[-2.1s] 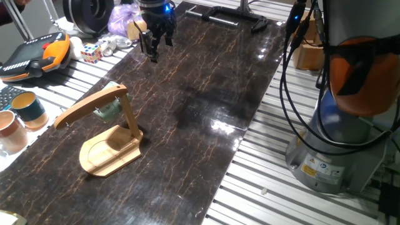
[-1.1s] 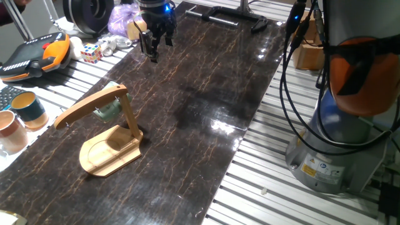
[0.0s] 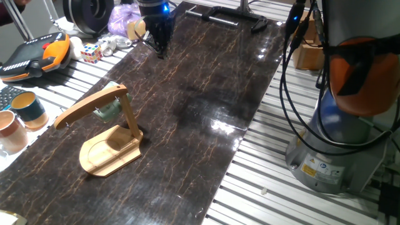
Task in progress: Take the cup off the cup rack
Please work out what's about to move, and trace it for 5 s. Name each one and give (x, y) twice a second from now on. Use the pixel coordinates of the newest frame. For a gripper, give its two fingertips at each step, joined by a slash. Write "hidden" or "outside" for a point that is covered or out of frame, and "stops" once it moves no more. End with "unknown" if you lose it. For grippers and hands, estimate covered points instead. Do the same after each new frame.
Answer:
gripper: (161, 57)/(164, 55) (162, 56)/(162, 56) (158, 59)/(158, 59) (152, 61)/(153, 61) (148, 64)/(148, 64) (147, 64)/(147, 64) (143, 67)/(144, 67) (139, 71)/(139, 71) (137, 72)/(137, 72) stops

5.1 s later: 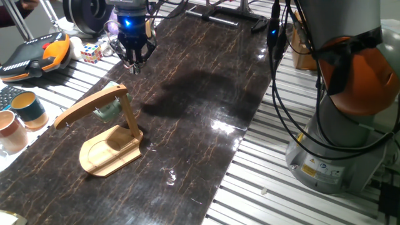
gripper: (135, 73)/(136, 73) (135, 73)/(135, 73) (131, 73)/(132, 73) (126, 74)/(126, 74) (124, 77)/(125, 77) (120, 78)/(120, 78) (118, 79)/(120, 80) (116, 80)/(122, 82) (115, 82)/(120, 84) (114, 83)/(119, 85) (113, 85)/(118, 86)

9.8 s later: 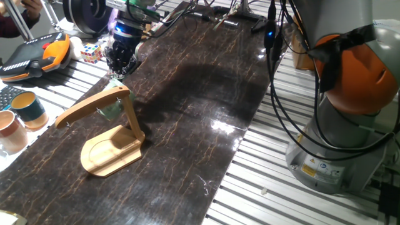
green mug: (116, 99) (116, 98) (115, 97) (114, 94) (115, 90) (122, 85) (128, 80) (134, 78) (140, 77) (144, 77) (146, 79)
gripper: (116, 84)/(116, 84) (116, 83)/(116, 84) (115, 83)/(115, 83) (113, 81)/(113, 81) (114, 74)/(114, 74) (119, 64)/(119, 64) (123, 63)/(124, 63) (127, 63)/(128, 63) (130, 62)/(131, 62) (134, 62)/(134, 62) (137, 63)/(138, 63)

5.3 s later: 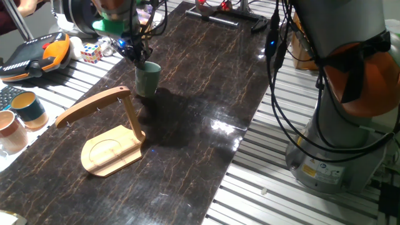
green mug: (148, 79) (148, 81) (147, 83) (147, 84) (147, 85) (143, 87) stops
gripper: (138, 65)/(139, 65) (138, 67)/(139, 68) (138, 69)/(139, 69) (138, 70)/(138, 70) (137, 71)/(139, 72) (135, 71)/(140, 72) (131, 68)/(140, 71) (129, 65)/(132, 65) (129, 59)/(129, 59) (128, 56)/(128, 56) (134, 55)/(134, 55)

